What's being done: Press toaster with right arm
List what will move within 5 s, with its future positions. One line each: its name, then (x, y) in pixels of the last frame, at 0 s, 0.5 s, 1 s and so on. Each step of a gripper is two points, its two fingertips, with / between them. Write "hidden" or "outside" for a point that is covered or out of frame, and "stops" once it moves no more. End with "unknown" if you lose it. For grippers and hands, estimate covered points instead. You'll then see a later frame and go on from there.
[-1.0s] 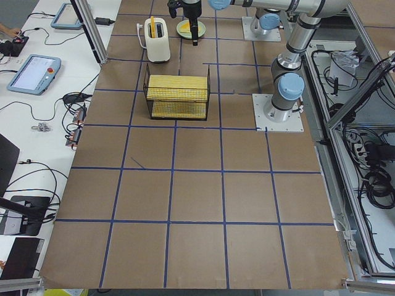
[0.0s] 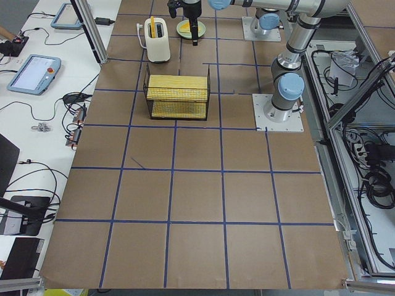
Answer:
left gripper: outside outside outside outside outside (151, 17)/(151, 16) (153, 19)/(153, 18) (154, 22)/(154, 21) (154, 24)/(154, 23) (154, 24)/(154, 23) (151, 16)/(151, 15)

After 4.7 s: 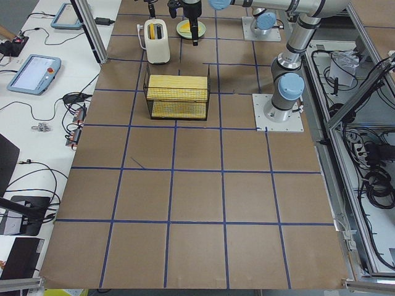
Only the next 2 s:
left gripper: (154, 24)/(154, 23) (150, 12)/(150, 11) (148, 4)/(148, 3) outside outside

